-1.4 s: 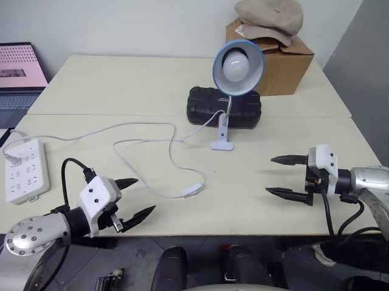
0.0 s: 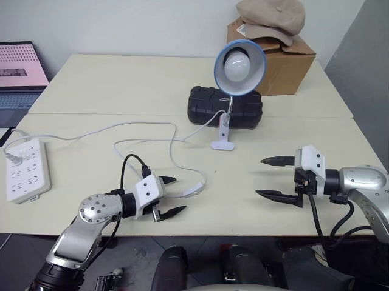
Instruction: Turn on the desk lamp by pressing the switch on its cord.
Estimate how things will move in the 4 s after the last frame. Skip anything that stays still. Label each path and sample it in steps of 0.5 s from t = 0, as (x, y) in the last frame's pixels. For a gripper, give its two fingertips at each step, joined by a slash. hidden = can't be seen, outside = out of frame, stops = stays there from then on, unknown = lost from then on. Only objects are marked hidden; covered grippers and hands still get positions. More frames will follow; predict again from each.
white inline cord switch: (193, 190) (193, 190) (193, 189) (191, 180) stops
left gripper: (177, 179)/(187, 206) (184, 184)/(190, 201) (189, 189)/(193, 196) (186, 180)/(190, 188) (185, 178)/(190, 185) (186, 179)/(190, 186) (187, 179)/(190, 187) (188, 175)/(191, 182) (190, 176)/(192, 184)
right gripper: (260, 161)/(255, 191) (259, 161)/(254, 191) (254, 158)/(250, 189) (207, 164)/(208, 196) (191, 167)/(193, 196) (191, 172)/(192, 186) (192, 172)/(193, 184) (200, 156)/(201, 185) (227, 158)/(223, 189)

